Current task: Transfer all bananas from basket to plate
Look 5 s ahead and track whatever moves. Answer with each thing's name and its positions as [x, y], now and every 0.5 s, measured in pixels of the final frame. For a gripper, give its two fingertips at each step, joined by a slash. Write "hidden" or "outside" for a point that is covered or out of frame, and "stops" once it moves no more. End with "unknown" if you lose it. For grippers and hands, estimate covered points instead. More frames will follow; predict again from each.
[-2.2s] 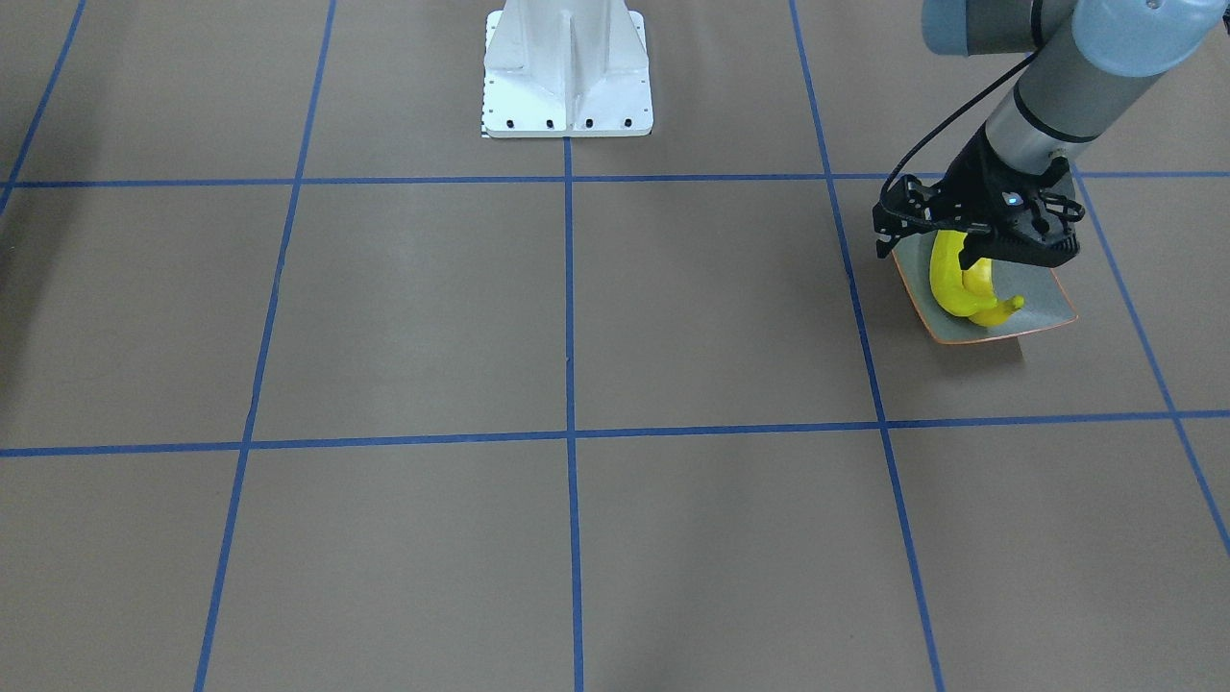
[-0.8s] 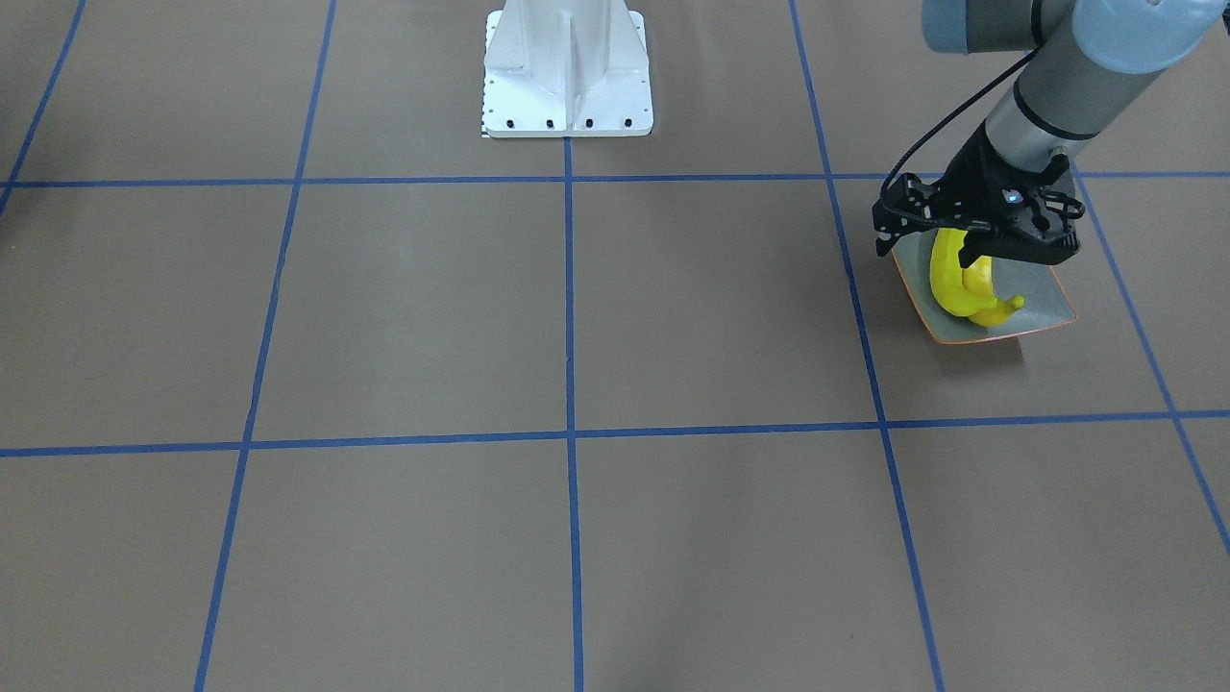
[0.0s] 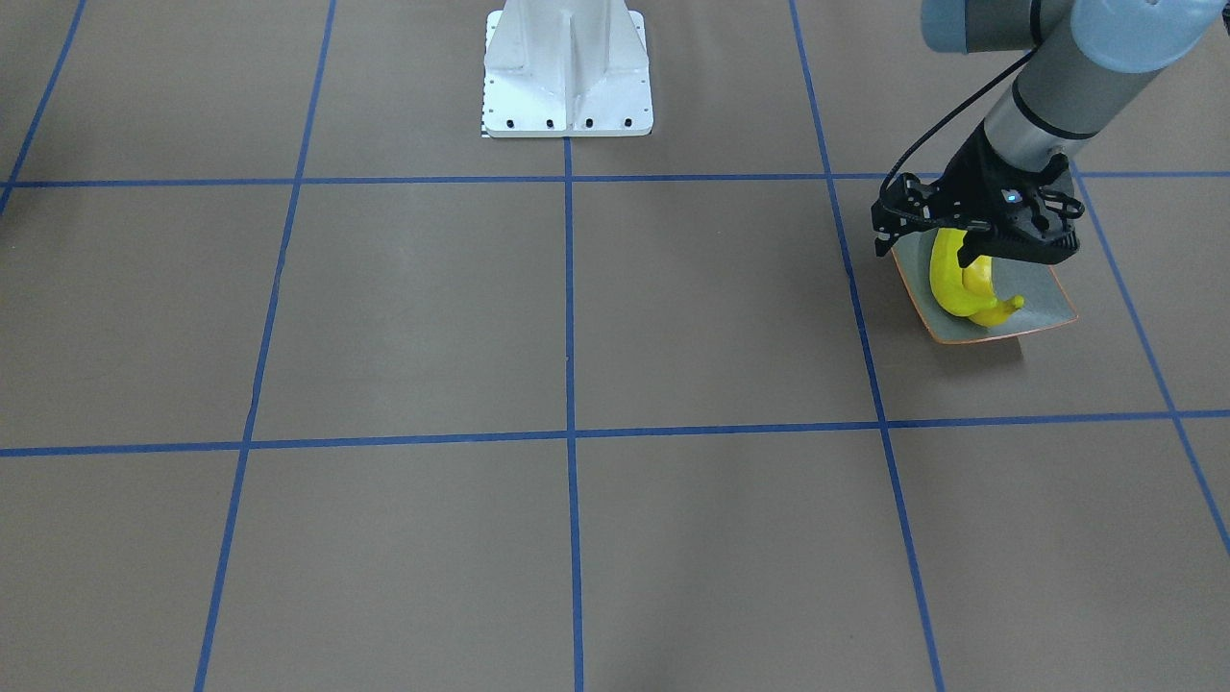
yellow banana: hidden hidden hidden hidden hidden [252, 363] [345, 334] [439, 305] [483, 280] [496, 257] [502, 248]
robot's left gripper: [956, 262]/[881, 251] [953, 262]/[878, 252] [944, 268]/[869, 258] [913, 294]/[840, 275] [788, 296]/[719, 269] [690, 291]/[628, 257] [608, 259]/[548, 213] [571, 232]/[512, 182] [555, 232]/[499, 180] [547, 228]/[492, 174] [540, 220]/[488, 169]
robot's right gripper: outside outside outside outside [73, 399]/[39, 401] [293, 350]/[261, 352] [410, 310]/[378, 316] [476, 291]/[446, 299] [499, 267]/[470, 274] [506, 249]/[478, 257] [514, 242]/[486, 250]

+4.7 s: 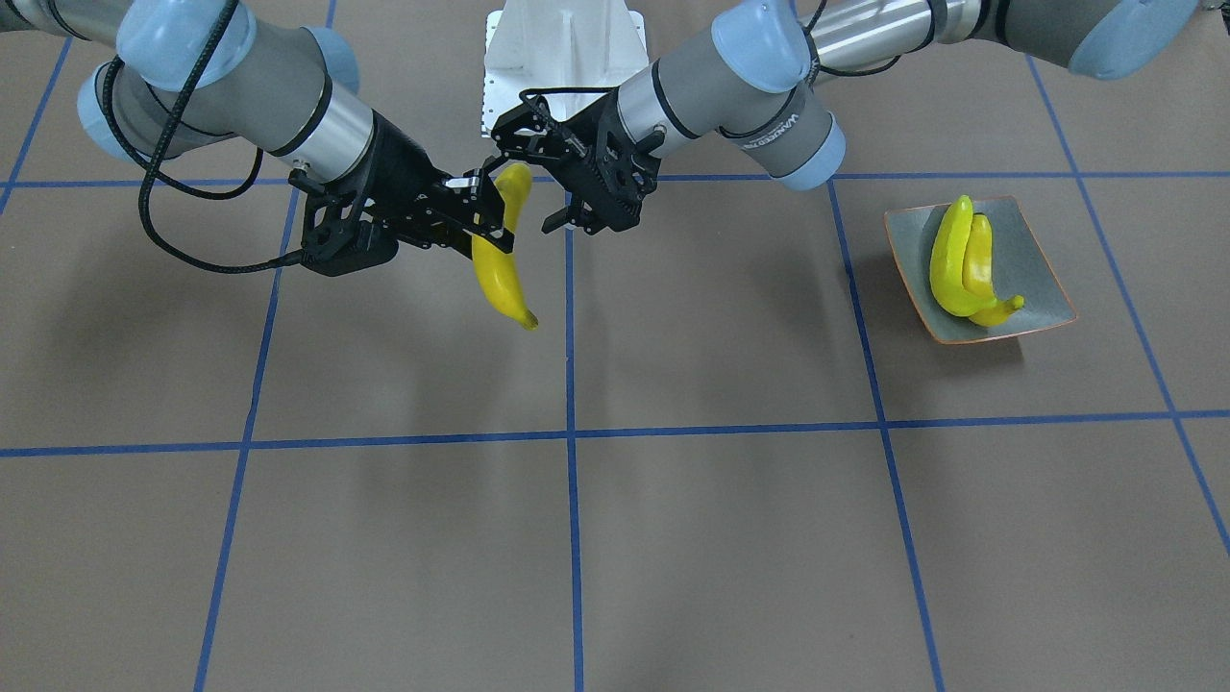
yellow banana: [500, 250] [503, 248] [507, 247] [526, 253] [546, 259] [716, 302] [840, 303] [948, 293] [1056, 283] [1058, 271] [1031, 269]
robot's left gripper: [545, 225]/[491, 171] [537, 217]/[487, 167] [528, 209]/[486, 166] [513, 196]/[492, 175] [536, 206]/[515, 186] [699, 259]/[678, 246] [869, 252]/[844, 242] [1000, 255]/[971, 248] [1089, 235]/[1056, 232] [1075, 215]/[1045, 212] [1055, 217]/[1028, 213]
robot's right gripper: [509, 246]/[481, 253] [516, 241]/[487, 249] [517, 240]/[488, 248] [518, 238]/[488, 247] [507, 225]/[446, 249] [438, 262]/[380, 280] [407, 290]/[351, 302] [395, 297]/[339, 306] [392, 307]/[337, 317] stops

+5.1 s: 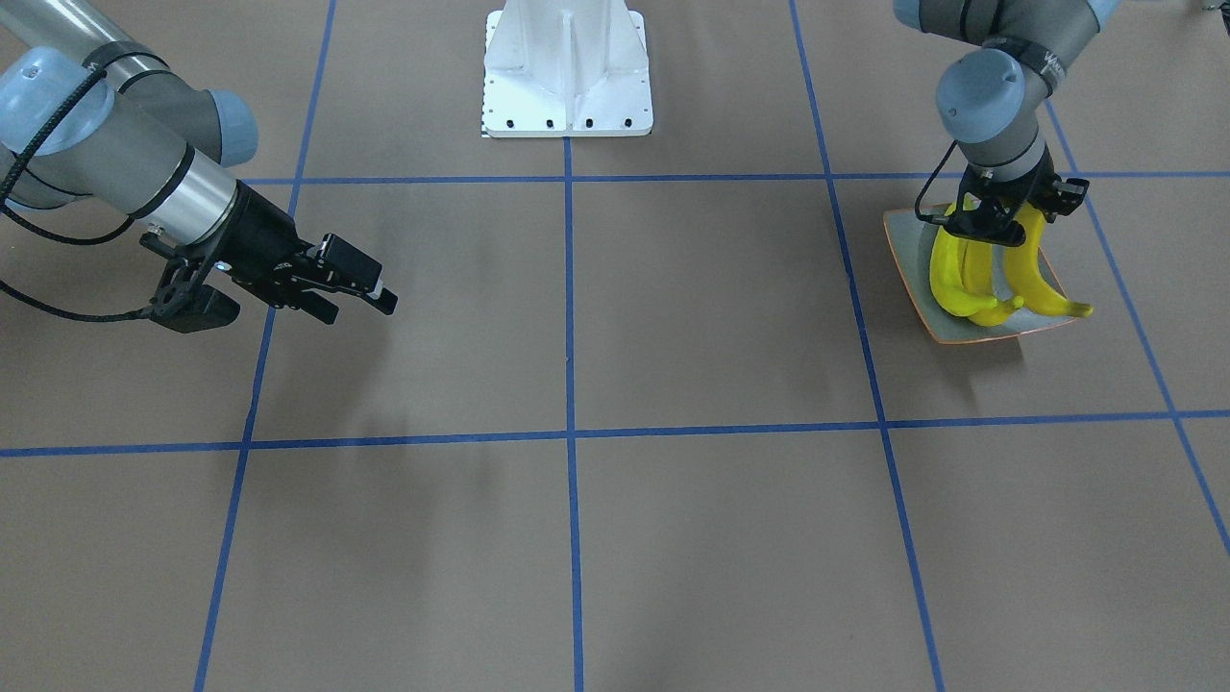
yellow banana: [1028, 269] [1020, 268] [1013, 266] [1008, 263] stops
robot's left gripper: [1053, 217]/[1026, 212] [1054, 217]/[1027, 213] [1054, 220]/[1027, 215] [1056, 218]/[988, 206] [1000, 212]/[928, 196] [943, 208]/[869, 189] [930, 209]/[855, 192] stops
robot's right gripper: [393, 308]/[338, 318] [393, 307]/[339, 317] [393, 308]/[339, 318] [393, 308]/[339, 318] [374, 314]/[320, 323] [212, 362]/[161, 362] outside outside outside outside outside

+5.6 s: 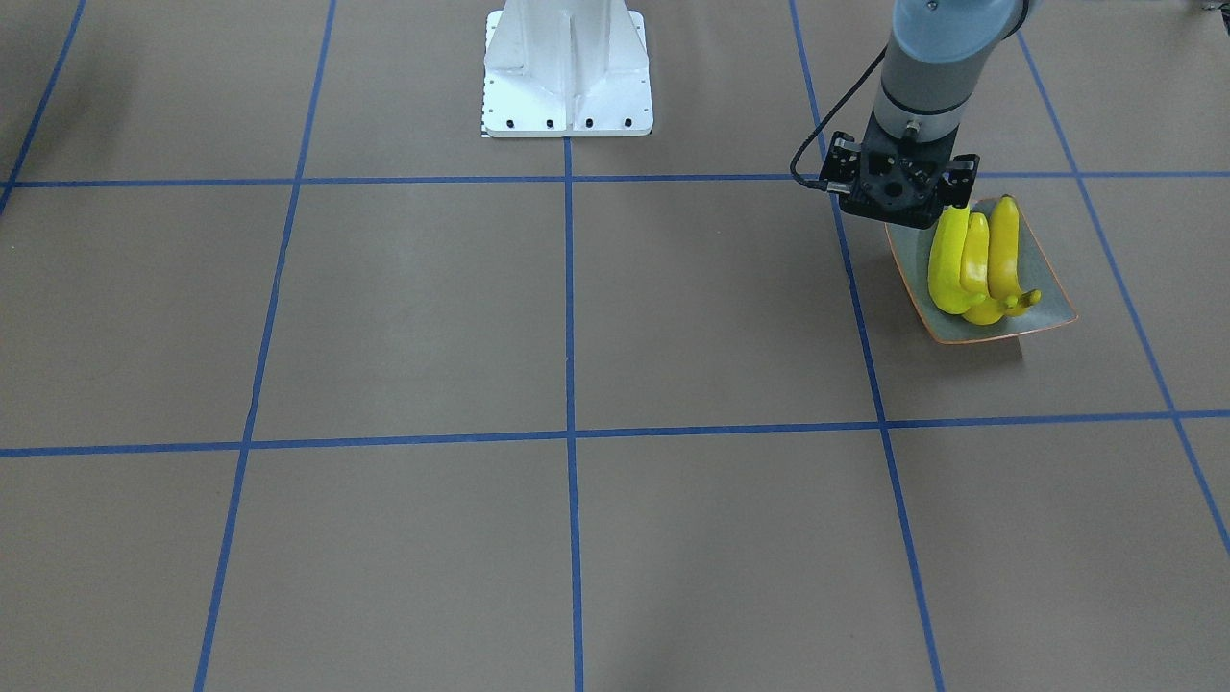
yellow banana: hidden hidden hidden hidden hidden hidden hidden hidden [27, 369] [261, 363] [346, 328]
robot's left gripper: [924, 216]/[848, 199] [922, 213]/[846, 198] [923, 214]/[847, 199] [922, 214]/[846, 199] [921, 215]/[845, 199] [919, 216]/[843, 201] [917, 217]/[841, 201] [894, 236]/[819, 219] [832, 280]/[760, 264] [766, 307]/[696, 290] [716, 299]/[651, 280]
robot's right gripper: outside outside outside outside outside outside outside outside [70, 326]/[38, 336] [313, 311]/[284, 317] [445, 268]/[417, 278]

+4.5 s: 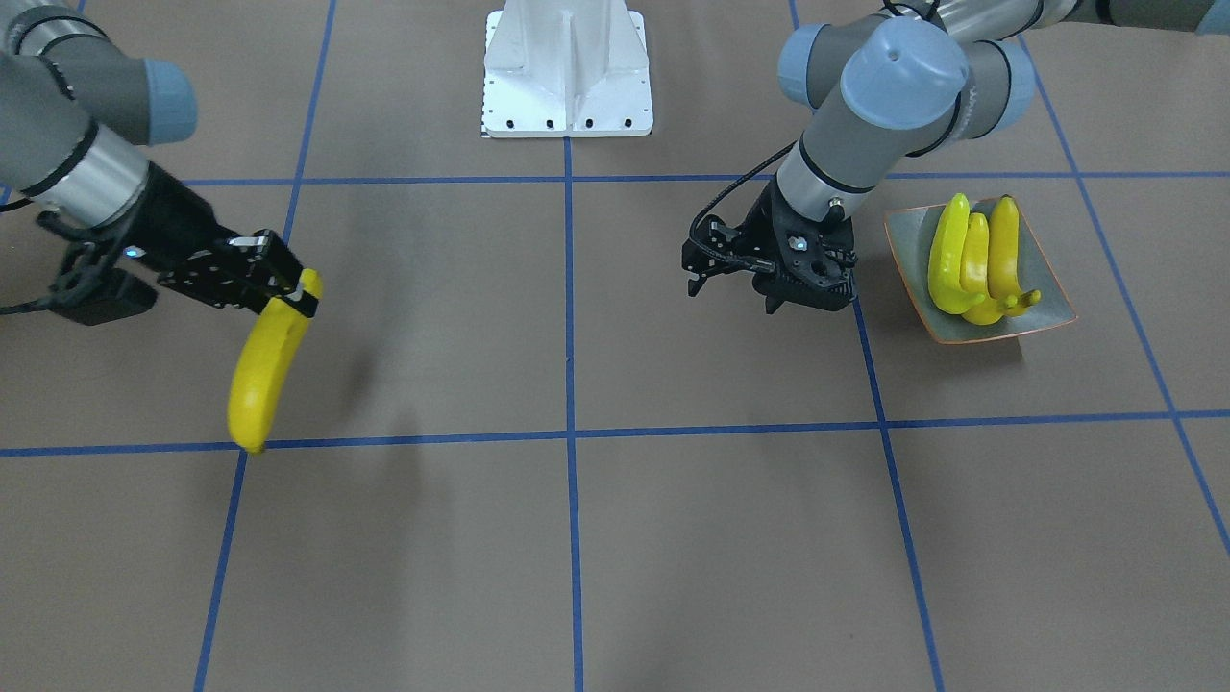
yellow banana: [267, 363] [348, 327] [429, 291] [510, 254] [549, 224] [562, 218] [572, 214] [581, 211] [586, 208] [618, 218] [650, 229]
robot's left gripper: [765, 307]/[695, 290] [715, 299]/[650, 279] [679, 277]/[620, 255] [659, 256]/[605, 231] [636, 234]/[585, 206] [626, 224]/[577, 196] [611, 217]/[561, 189] [600, 212]/[552, 184] [583, 206]/[549, 187] [574, 202]/[550, 189] [605, 232]/[581, 223]
robot's right gripper: [319, 310]/[289, 316] [448, 266]/[420, 277] [510, 224]/[484, 241] [535, 191]/[512, 214] [574, 158]/[554, 184] [589, 143]/[570, 170] [597, 138]/[579, 166] [600, 136]/[581, 164] [602, 134]/[583, 162] [602, 121]/[571, 169] [556, 120]/[522, 182]

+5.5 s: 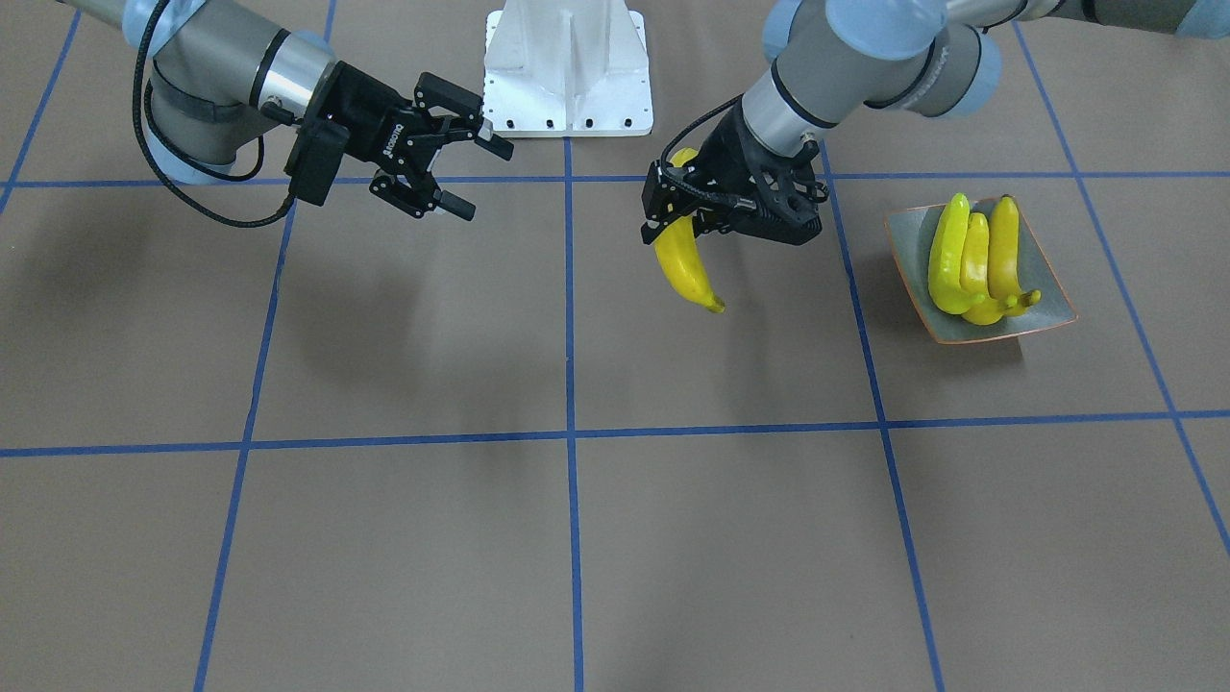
yellow banana: [680, 238] [746, 220] [812, 202] [868, 192] [897, 205] [925, 219] [940, 227] [933, 235] [926, 242] stops
robot's left gripper: [675, 244]/[646, 238] [763, 207]/[731, 205] [826, 186]/[793, 189] [888, 200]/[856, 206] [923, 221]/[892, 227] [945, 231]/[916, 238] [955, 237]/[927, 244] [952, 240]/[923, 247] [959, 236]/[908, 249] [961, 236]/[896, 248] [940, 237]/[871, 247]
robot's right gripper: [512, 158]/[477, 214] [464, 205]/[426, 251] [364, 273]/[316, 306] [262, 313]/[205, 340] [227, 325]/[163, 351] stops

